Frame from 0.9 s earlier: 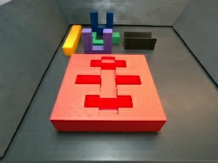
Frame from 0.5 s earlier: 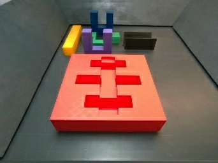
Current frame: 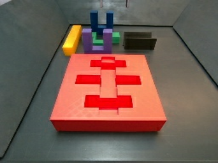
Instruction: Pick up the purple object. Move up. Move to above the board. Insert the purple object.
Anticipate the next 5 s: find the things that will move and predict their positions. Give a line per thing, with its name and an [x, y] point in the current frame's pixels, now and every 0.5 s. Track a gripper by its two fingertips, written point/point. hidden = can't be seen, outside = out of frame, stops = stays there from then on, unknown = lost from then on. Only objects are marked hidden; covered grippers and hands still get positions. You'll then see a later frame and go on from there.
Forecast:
purple U-shaped block: [97, 43] [97, 43] [97, 43] [97, 43] [97, 43] [99, 42] [100, 42] [99, 42] [100, 39] [100, 22] hidden
gripper: [126, 5]/[102, 6] [128, 13]/[103, 13] [127, 23]/[101, 22] [124, 31]/[100, 30] [122, 38]/[99, 36] [115, 41]/[105, 40] [115, 40]/[105, 40] [115, 40]/[104, 40] [115, 38]/[105, 38] [117, 19]/[105, 18] outside

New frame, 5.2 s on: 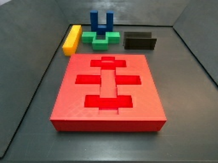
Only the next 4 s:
purple U-shaped block: hidden hidden hidden [103, 10] [109, 42] [119, 71] [119, 85] [113, 84] [109, 87]
gripper: outside outside outside outside [144, 37]/[120, 38] [150, 67]/[128, 68] [148, 79]/[128, 80] [140, 79]/[120, 80] [136, 82]/[116, 82]

